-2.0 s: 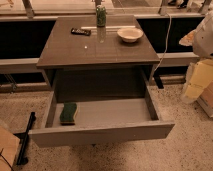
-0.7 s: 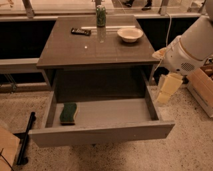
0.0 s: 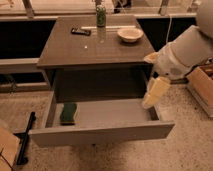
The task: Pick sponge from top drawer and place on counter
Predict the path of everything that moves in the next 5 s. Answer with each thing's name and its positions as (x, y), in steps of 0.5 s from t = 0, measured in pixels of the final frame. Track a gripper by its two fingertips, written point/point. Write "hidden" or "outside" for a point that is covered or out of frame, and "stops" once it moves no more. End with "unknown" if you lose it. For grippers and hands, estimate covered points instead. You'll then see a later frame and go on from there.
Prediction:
robot gripper with yellow fingers: (145, 106)/(144, 59) (122, 111)/(122, 68) (101, 114)/(104, 75) (101, 114)/(105, 76) (94, 113)/(100, 77) (84, 112)/(91, 78) (76, 115)/(84, 81) (70, 119)/(78, 86) (63, 123)/(71, 90) (59, 126)/(69, 95) (60, 125)/(69, 100)

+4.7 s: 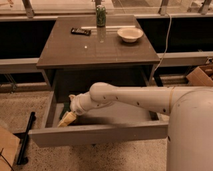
green and yellow sponge: (69, 114) (68, 115) (71, 112) (78, 106) (92, 95) (104, 73) (108, 56) (109, 44) (109, 41) (109, 37) (107, 36)
robot gripper with yellow fingers: (59, 127)/(69, 97) (60, 125)/(68, 101) (63, 121)/(69, 101) (70, 115)/(74, 96) (84, 105)/(84, 85) (96, 84)/(93, 63) (101, 67)/(97, 46) (101, 54)/(99, 35) (101, 49)/(102, 31) (100, 44)/(106, 28) (98, 42)/(105, 27)

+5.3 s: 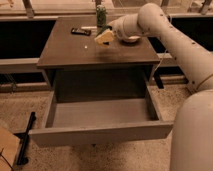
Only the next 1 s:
green and yellow sponge: (104, 36) (103, 40) (103, 46)
robot gripper with yellow fingers: (96, 40)/(103, 28) (94, 42)/(103, 29) (93, 45)/(106, 28)

